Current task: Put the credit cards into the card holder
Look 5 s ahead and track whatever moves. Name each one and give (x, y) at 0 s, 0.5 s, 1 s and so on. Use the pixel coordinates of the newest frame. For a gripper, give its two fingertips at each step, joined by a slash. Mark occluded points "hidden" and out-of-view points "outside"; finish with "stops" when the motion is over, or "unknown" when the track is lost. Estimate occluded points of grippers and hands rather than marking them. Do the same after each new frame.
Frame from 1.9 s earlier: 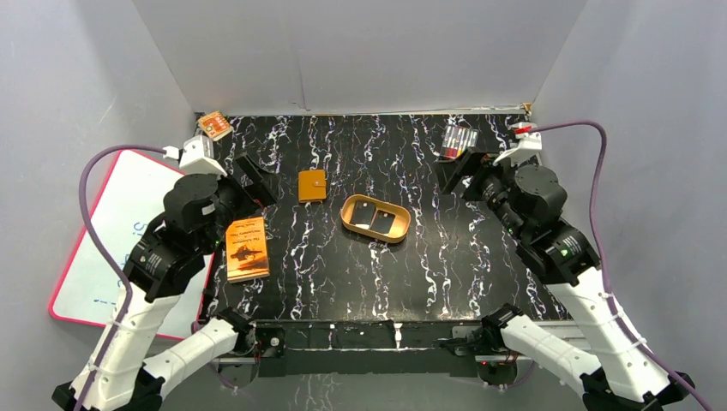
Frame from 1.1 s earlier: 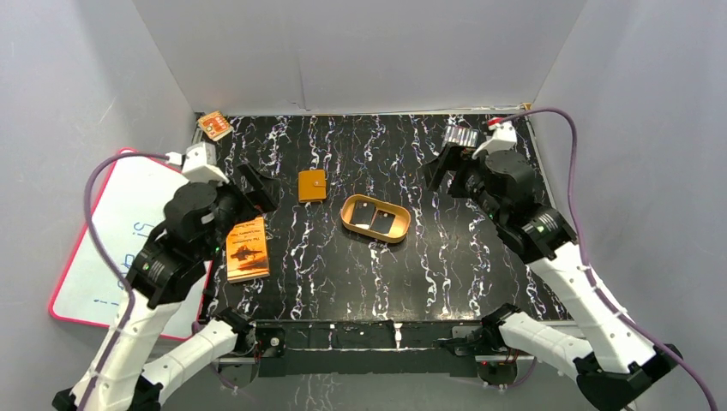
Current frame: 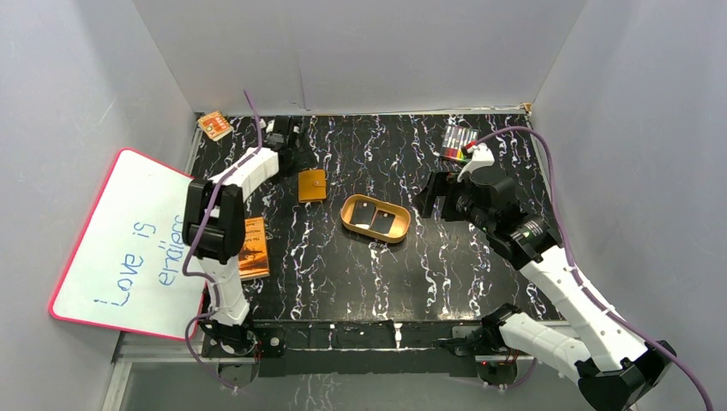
orange card holder: (312, 186) (312, 186) (311, 193) (314, 215) (317, 219) (317, 220) (317, 222) (318, 231) (326, 260) stops
robot's left gripper: (282, 179)/(309, 166) (284, 176)/(311, 166) (287, 182)/(312, 173) (299, 217)/(323, 208) (296, 247)/(321, 236) (292, 206)/(318, 195) (293, 203)/(312, 196) (296, 227)/(313, 219) (303, 250)/(322, 242) (304, 259)/(320, 247) (312, 265)/(320, 257)
robot's right gripper: (415, 199)/(445, 199) (412, 204)/(442, 204) (413, 205)/(443, 206) (406, 222)/(434, 222) (393, 239)/(416, 238) (391, 240)/(414, 238) (393, 238)/(412, 236) (387, 245)/(405, 243) (369, 269)/(385, 264) (349, 263)/(363, 259) (331, 257)/(344, 254)

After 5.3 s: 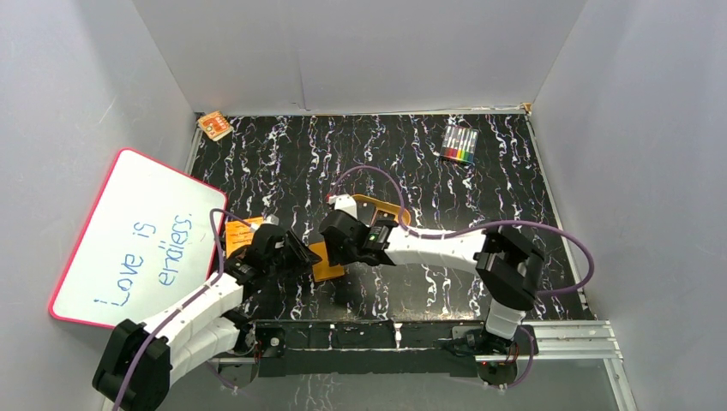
orange card holder: (326, 260) (326, 260) (326, 260) (326, 260) (326, 260) (326, 260) (326, 260) (345, 264) (343, 269) (340, 270) (338, 273)
robot's left gripper: (312, 265)/(320, 258) (315, 262)/(317, 260) (315, 261)/(317, 260) (316, 261)/(317, 260) (316, 262)/(317, 260) (316, 261)/(317, 260) (316, 261)/(318, 260) (311, 268)/(323, 257) (315, 269)/(334, 251) (322, 261)/(341, 246) (328, 264)/(343, 253)
robot's right gripper: (330, 257)/(343, 254) (329, 258)/(342, 255) (325, 258)/(340, 254) (327, 259)/(342, 254) (330, 258)/(340, 254) (333, 257)/(337, 255) (339, 257)/(339, 256) (358, 257)/(359, 256) (356, 264)/(357, 264) (350, 263)/(351, 263) (349, 261)/(350, 261)

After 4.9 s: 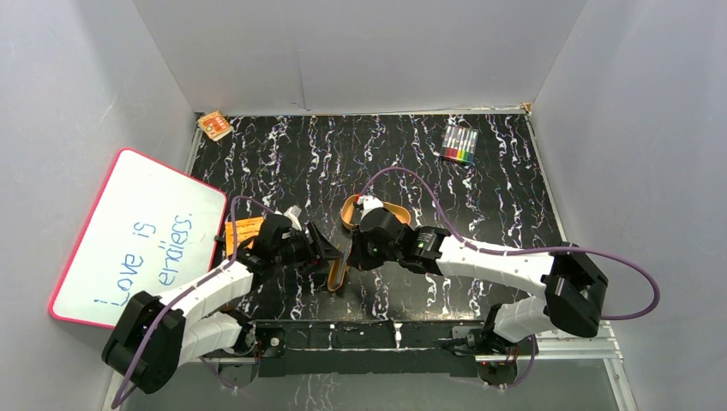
orange card holder: (338, 271) (336, 278) (337, 280) (333, 277) (334, 274) (337, 274) (343, 274) (350, 274) (354, 272) (350, 270) (342, 270)
robot's left gripper: (329, 263)/(341, 254) (326, 271)/(328, 270) (319, 277)/(321, 276) (314, 268)/(315, 267) (316, 263)/(318, 262) (318, 263)/(320, 262) (321, 266)/(323, 265) (316, 271)/(334, 259) (321, 247)/(338, 236) (336, 239)/(342, 235) (337, 246)/(340, 245)
robot's right gripper: (349, 261)/(350, 261) (361, 266)/(362, 266) (384, 276)/(399, 276) (341, 269)/(360, 263) (323, 272)/(342, 267) (322, 269)/(339, 267) (348, 277)/(360, 276) (352, 273)/(367, 274) (349, 273)/(361, 274) (347, 269)/(350, 269) (343, 270)/(345, 270)

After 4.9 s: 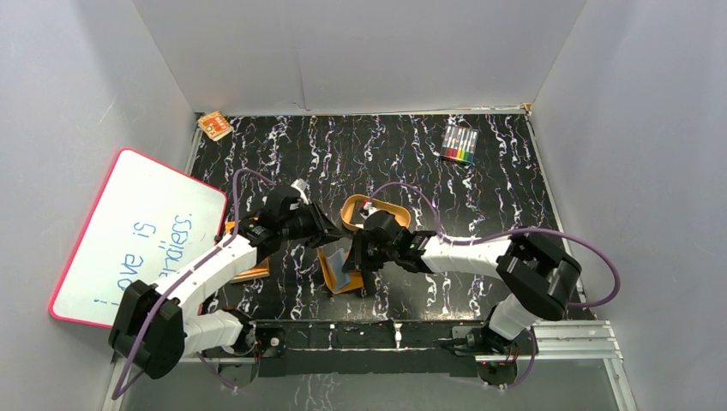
orange card holder: (342, 269) (342, 272) (339, 276) (342, 280) (344, 280) (345, 280) (345, 281) (340, 283) (334, 284) (329, 282) (321, 278)
robot's left gripper: (339, 237)/(343, 234) (333, 258)/(335, 257) (327, 274)/(328, 273) (334, 271)/(336, 271) (335, 271)/(337, 271) (336, 272)/(337, 271) (336, 272)/(337, 271) (337, 272)/(338, 271) (337, 272)/(338, 271) (335, 271)/(337, 270) (329, 271)/(330, 270)
robot's right gripper: (343, 269)/(346, 269) (344, 270)/(345, 270) (354, 274)/(355, 274) (354, 276)/(362, 277) (363, 273)/(363, 274) (367, 275)/(372, 276) (371, 279)/(376, 280) (368, 281)/(373, 282) (360, 287)/(367, 287) (349, 286)/(360, 287) (347, 282)/(351, 283)

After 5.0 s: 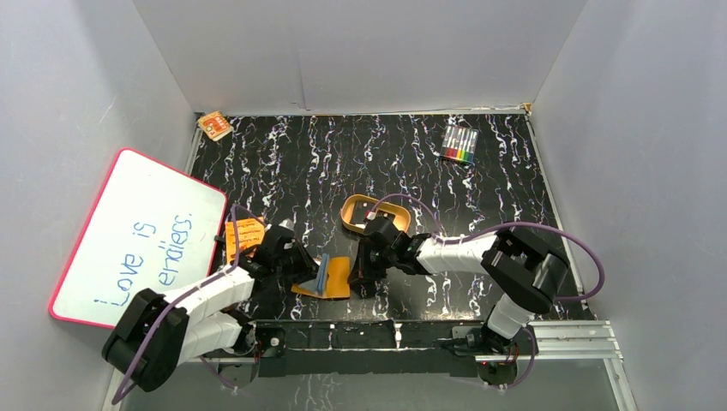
robot's right gripper: (349, 279)/(349, 279) (348, 273)/(348, 273) (346, 270)/(346, 270) (343, 261)/(363, 263) (348, 267)/(366, 270) (349, 272)/(354, 273) (349, 270)/(349, 270) (346, 268)/(346, 268) stops

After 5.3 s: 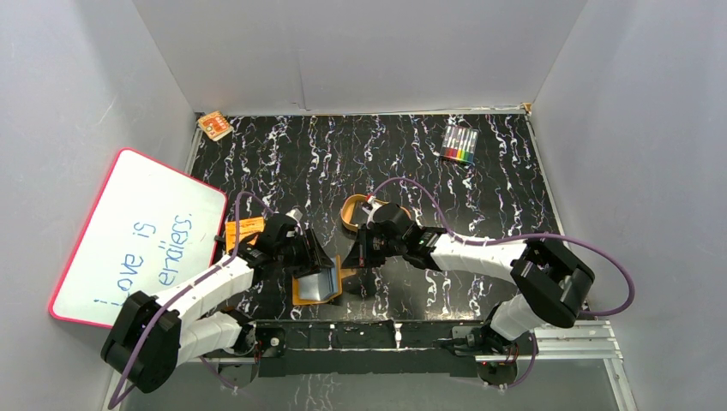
orange card holder: (317, 282) (322, 282) (328, 281) (332, 280) (336, 275) (335, 275) (339, 276) (343, 276) (348, 273) (354, 273) (357, 274)
robot's left gripper: (320, 270)/(332, 264) (321, 265)/(327, 263) (320, 269)/(323, 268) (325, 266)/(327, 265) (328, 259)/(330, 258) (329, 261)/(332, 260) (331, 260)/(334, 259) (331, 260)/(335, 259) (327, 263)/(341, 257) (337, 259)/(340, 258) (342, 259)/(347, 257)
robot's right gripper: (344, 265)/(344, 265) (346, 262)/(346, 262) (357, 263)/(357, 263) (368, 272)/(375, 273) (364, 259)/(380, 257) (331, 264)/(346, 260) (332, 268)/(347, 265) (338, 270)/(346, 268) (353, 274)/(358, 273) (359, 274)/(364, 274) (361, 273)/(365, 274)

